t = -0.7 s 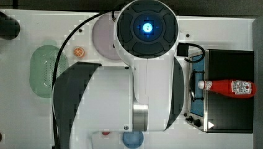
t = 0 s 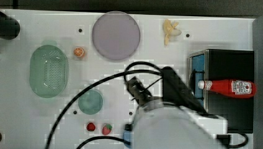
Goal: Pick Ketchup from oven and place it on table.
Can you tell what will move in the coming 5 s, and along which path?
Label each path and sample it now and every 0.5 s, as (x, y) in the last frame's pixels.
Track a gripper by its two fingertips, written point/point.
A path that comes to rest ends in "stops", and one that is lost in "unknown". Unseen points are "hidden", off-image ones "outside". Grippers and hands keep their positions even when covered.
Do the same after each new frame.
red ketchup bottle: (229, 88) (229, 88) (229, 88) (229, 88) (227, 87) (225, 86) (231, 83) (236, 78) hidden hidden (123, 89)
gripper: (162, 116)/(141, 88) (205, 102)/(195, 74) (246, 110)/(246, 84) (249, 105)/(248, 83) (231, 95)/(233, 75) (234, 95)/(236, 77) (239, 94)/(241, 79) (245, 86)/(246, 69) (248, 79)/(244, 58) (163, 68)/(152, 51) (124, 79)/(112, 69)

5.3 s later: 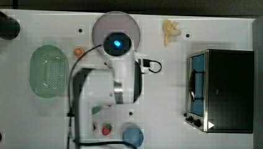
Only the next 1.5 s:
red ketchup bottle: (125, 91) hidden (146, 83) (146, 84)
gripper: (129, 82)/(119, 72) (148, 89)/(139, 76) (142, 97)/(132, 84) (144, 73)/(130, 54)

